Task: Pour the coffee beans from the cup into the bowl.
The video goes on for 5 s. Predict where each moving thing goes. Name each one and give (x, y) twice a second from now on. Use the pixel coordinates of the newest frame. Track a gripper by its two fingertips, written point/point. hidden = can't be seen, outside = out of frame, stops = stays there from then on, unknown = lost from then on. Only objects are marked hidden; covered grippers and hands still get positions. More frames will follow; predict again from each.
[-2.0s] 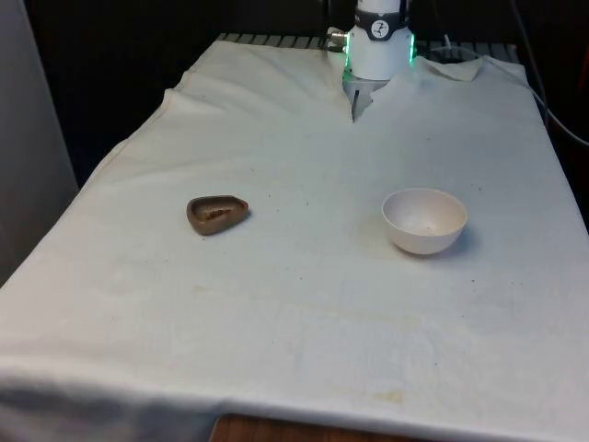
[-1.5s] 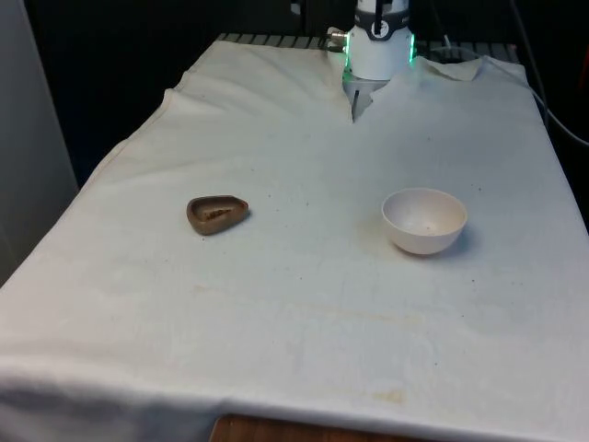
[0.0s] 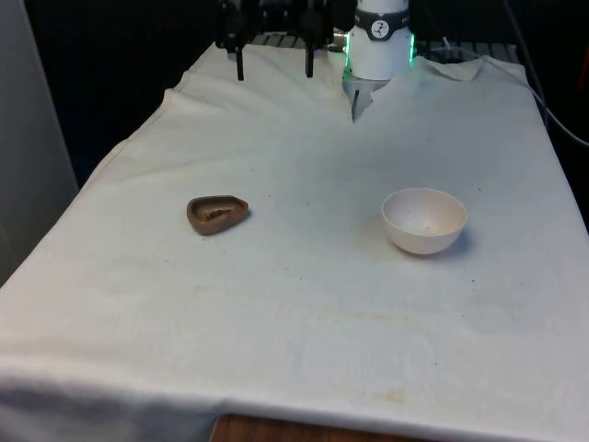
black robot gripper: (241, 78)/(309, 75) (220, 102)/(288, 99) (199, 126)/(266, 122) (182, 148)/(247, 142) (169, 166)/(233, 158) (156, 189)/(218, 179) (156, 205)/(217, 189) (156, 215)/(214, 197) (154, 223)/(211, 204) (161, 230)/(205, 212) (179, 228)/(191, 221)

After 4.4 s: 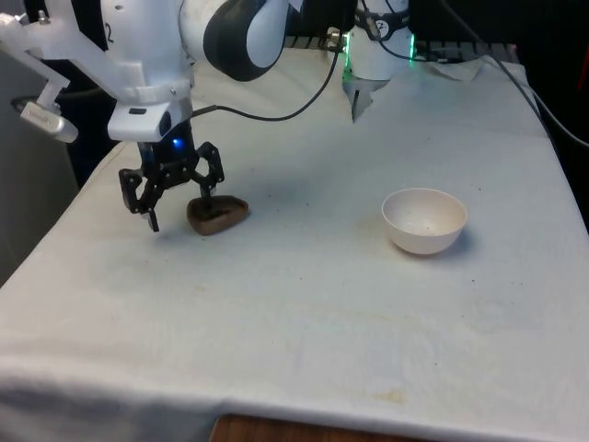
brown wooden cup: (216, 214) (209, 217) (207, 215) (213, 209) (225, 197) (238, 183) (251, 169) (258, 161) (258, 158) (256, 157) (260, 145)
dark coffee beans: (215, 215) (208, 217) (208, 215) (214, 209) (225, 197) (239, 183) (250, 171) hidden hidden hidden hidden
black robot gripper: (156, 230)/(209, 210) (179, 228)/(191, 221) (179, 227)/(190, 222) (184, 221)/(194, 215) (197, 210)/(207, 204) (210, 196)/(220, 191) (223, 183)/(233, 178) (229, 174)/(239, 169) (226, 170)/(237, 166) (225, 168)/(236, 163) (226, 155)/(237, 150)

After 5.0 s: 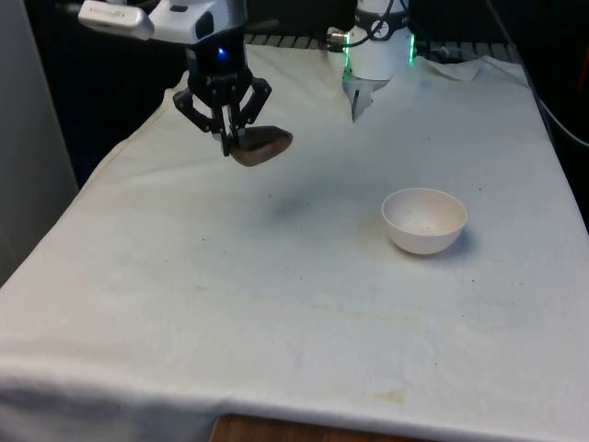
brown wooden cup: (260, 145) (264, 121) (269, 98) (271, 85) (268, 84) (264, 86) (262, 89) (269, 93) (288, 97) (301, 100) (303, 103)
black robot gripper: (226, 155)/(237, 150) (231, 130)/(242, 126) (235, 106)/(246, 102) (237, 91)/(248, 88) (232, 88)/(244, 86) (228, 89)/(241, 88) (226, 90)/(239, 90) (233, 93)/(245, 93) (252, 97)/(264, 97) (264, 100)/(276, 100) (266, 100)/(279, 101)

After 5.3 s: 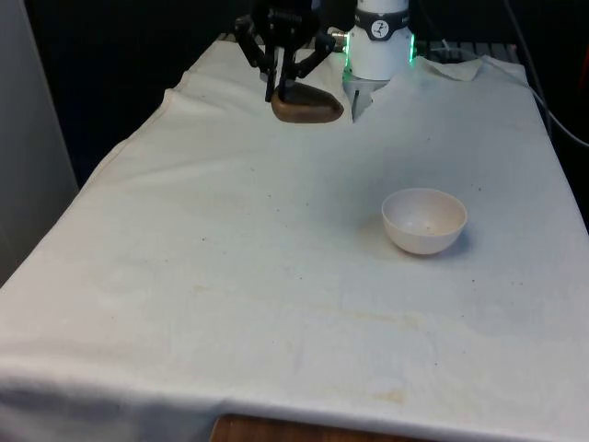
brown wooden cup: (305, 104) (315, 107) (332, 108) (352, 110) (373, 112) (382, 123) (391, 133) (398, 142) (398, 147) (398, 150) (397, 153)
black robot gripper: (268, 100)/(281, 101) (279, 100)/(292, 102) (297, 99)/(310, 102) (317, 97)/(330, 101) (340, 97)/(352, 100) (351, 105)/(364, 109) (363, 112)/(375, 117) (372, 120)/(384, 125) (371, 124)/(383, 129) (372, 127)/(383, 132) (371, 130)/(381, 136)

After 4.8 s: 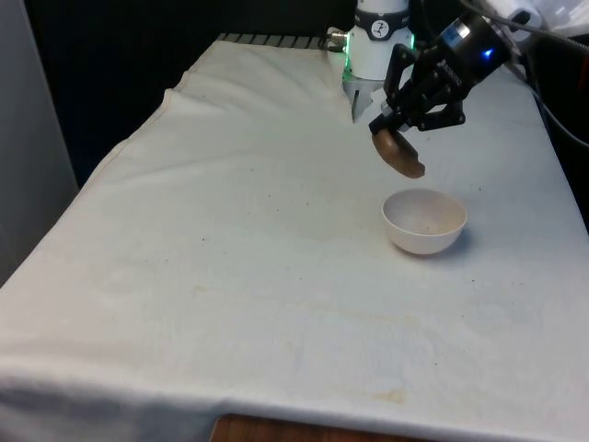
brown wooden cup: (398, 152) (396, 156) (390, 157) (397, 158) (402, 155) (409, 152) (415, 151) (420, 148) (424, 146) stops
black robot gripper: (371, 129)/(382, 134) (370, 132)/(380, 137) (365, 132)/(375, 139) (374, 132)/(382, 140) (381, 127)/(389, 135) (391, 124)/(398, 132) (399, 123)/(406, 131) (407, 120)/(413, 129) (414, 117)/(419, 127) stops

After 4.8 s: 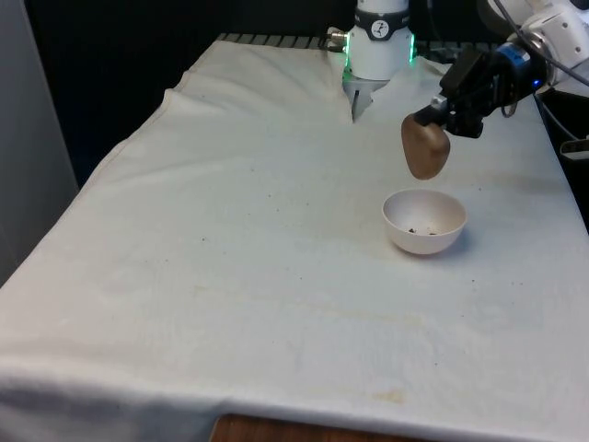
brown wooden cup: (425, 146) (424, 140) (424, 131) (425, 122) (431, 113) (447, 104) (452, 101) (454, 99) (451, 98) (445, 91) (437, 69)
dark coffee beans: (418, 232) (418, 232) (421, 208) (421, 218) (421, 231) stops
black robot gripper: (416, 116)/(421, 125) (416, 110)/(421, 119) (418, 98)/(423, 108) (420, 86)/(426, 97) (428, 76)/(433, 87) (446, 66)/(451, 77) (453, 64)/(458, 75) (456, 61)/(461, 72) (453, 60)/(458, 71) (445, 52)/(451, 63) (436, 29)/(443, 40)

